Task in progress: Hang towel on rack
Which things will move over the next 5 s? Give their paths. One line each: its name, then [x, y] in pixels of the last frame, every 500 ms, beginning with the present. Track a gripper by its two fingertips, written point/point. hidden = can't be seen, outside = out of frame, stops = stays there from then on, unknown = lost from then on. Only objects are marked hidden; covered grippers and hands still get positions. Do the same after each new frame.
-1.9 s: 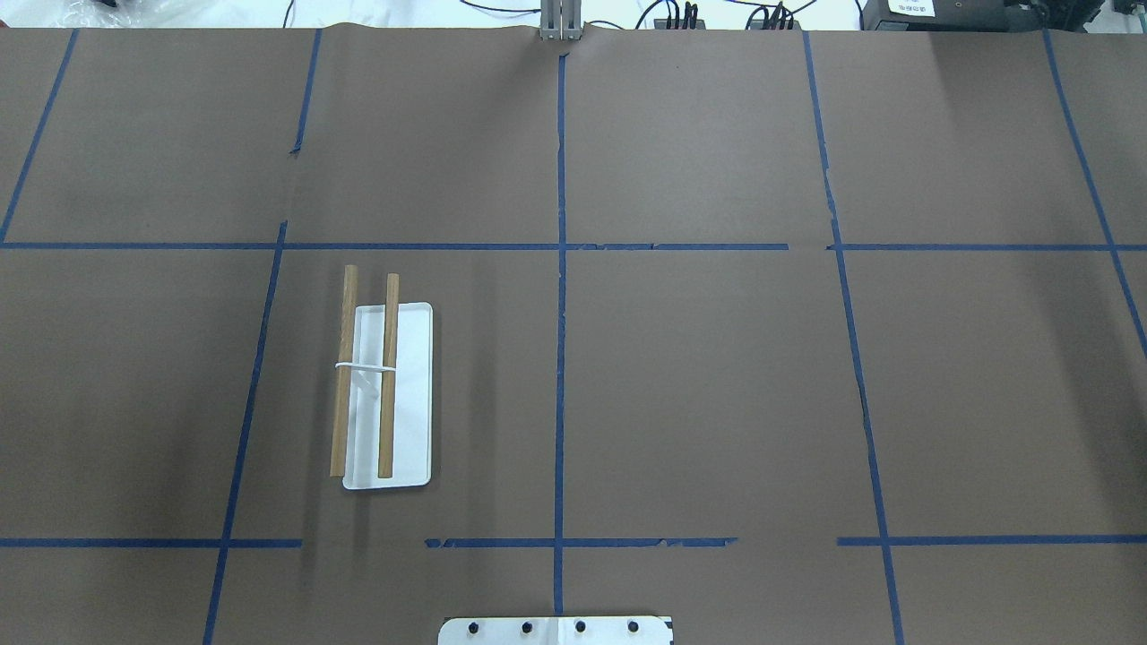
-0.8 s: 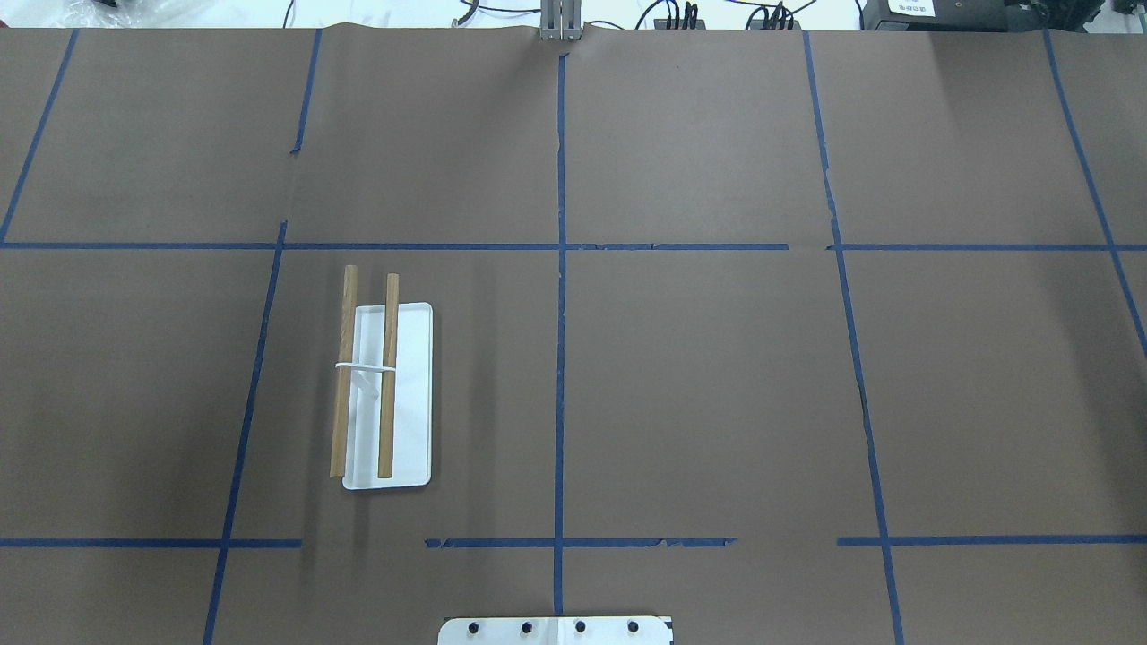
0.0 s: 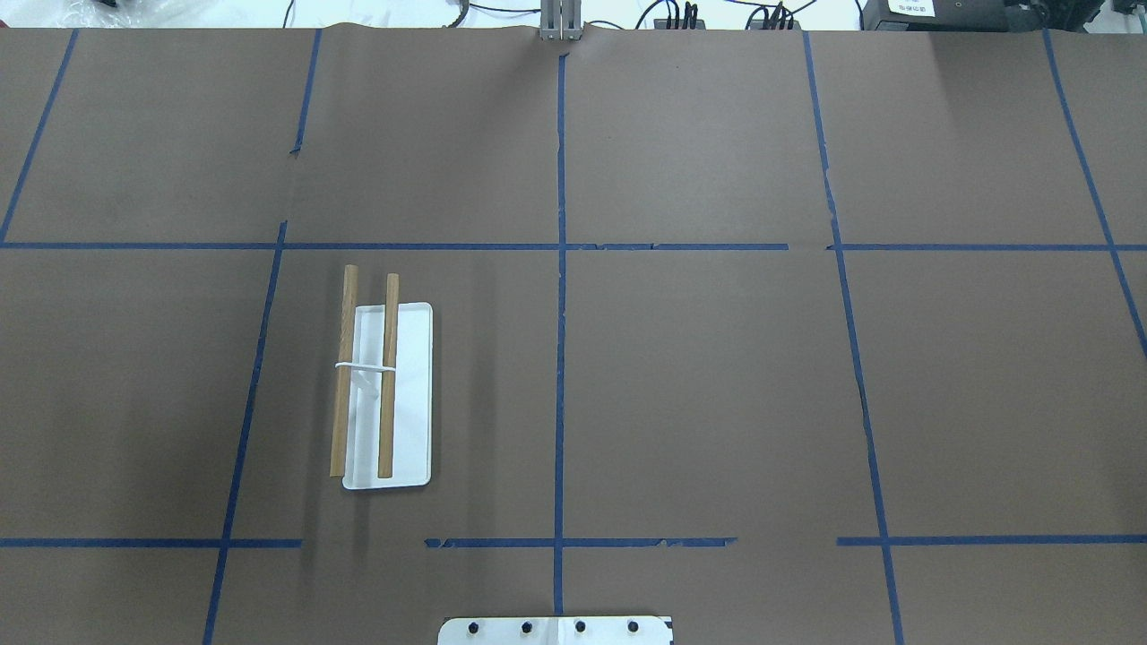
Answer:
purple towel: hidden hidden hidden hidden [1125, 237] [1111, 178] [1014, 134] [791, 111] [705, 143] [618, 174] [598, 181]
robot's left gripper: outside outside outside outside outside outside outside [57, 90]/[118, 89] [261, 130]/[312, 93] [405, 181]/[452, 118] [476, 196]/[520, 121]
robot's right gripper: outside outside outside outside outside [1128, 145]/[1134, 143] [972, 60]/[978, 59] [794, 80]/[801, 78] [668, 129]/[676, 126] [596, 155]/[604, 151] [571, 166]/[580, 162]

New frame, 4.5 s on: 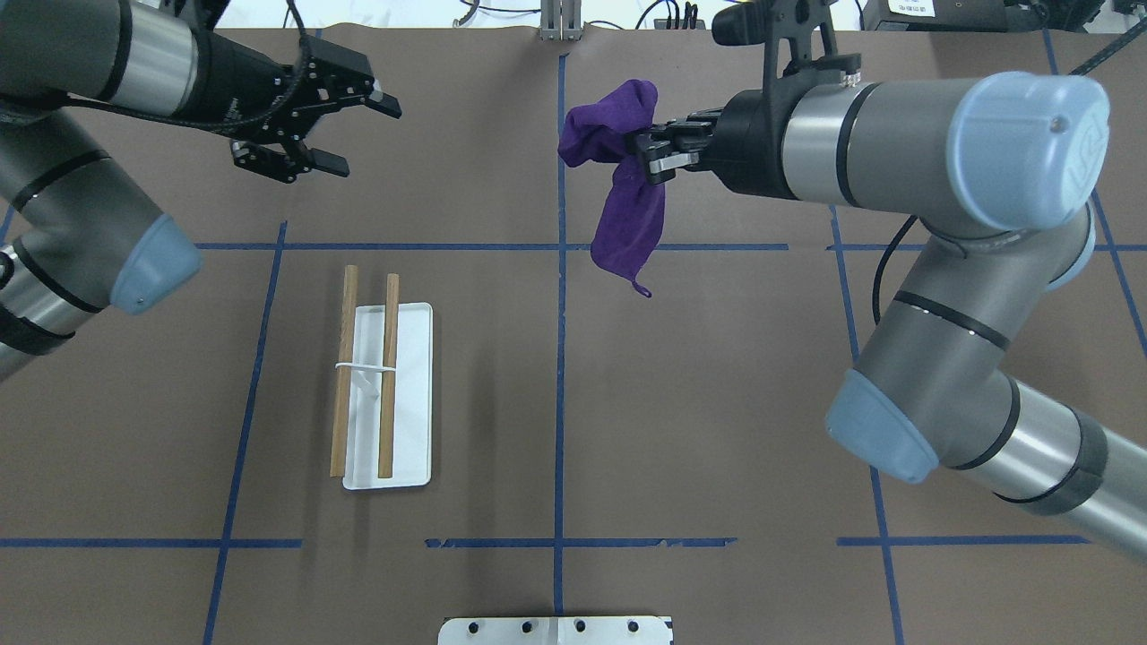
purple towel: [618, 174] [598, 181] [578, 188] [563, 195] [565, 201] [546, 225] [534, 236] [536, 228] [502, 202] [507, 215] [512, 299]
robot's left gripper: [405, 181]/[452, 118] [476, 196]/[520, 121] [493, 197]/[537, 120] [511, 192]/[544, 136] [529, 167]/[530, 165] [528, 163]/[529, 161] [528, 158]/[529, 157] [531, 153]/[532, 151] [526, 121]/[527, 118] [517, 125]/[518, 123] [499, 212]/[501, 210]
robot's right gripper: [596, 155]/[604, 151] [571, 166]/[580, 162] [568, 165]/[577, 161] [570, 164]/[579, 159] [571, 167]/[580, 163] [547, 193]/[594, 176] [630, 235]/[701, 205] [863, 212]/[924, 197] [1027, 185]/[1100, 176] outside outside

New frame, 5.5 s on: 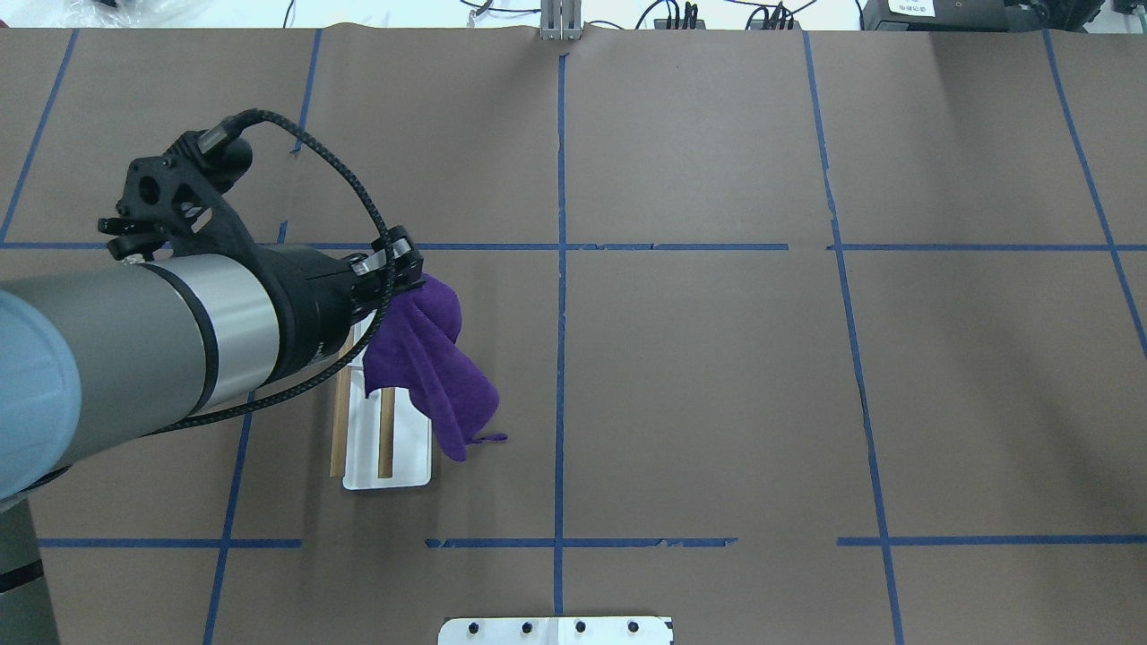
purple towel: [427, 360] [389, 359] [356, 371] [349, 373] [354, 375] [378, 380] [389, 382] stops
robot's left gripper: [415, 272]/[417, 271] [303, 292]/[304, 290] [235, 311]/[237, 309] [205, 323]/[207, 323] [202, 326]/[214, 321] [141, 322]/[223, 307] [33, 228]/[123, 241] outside outside outside outside

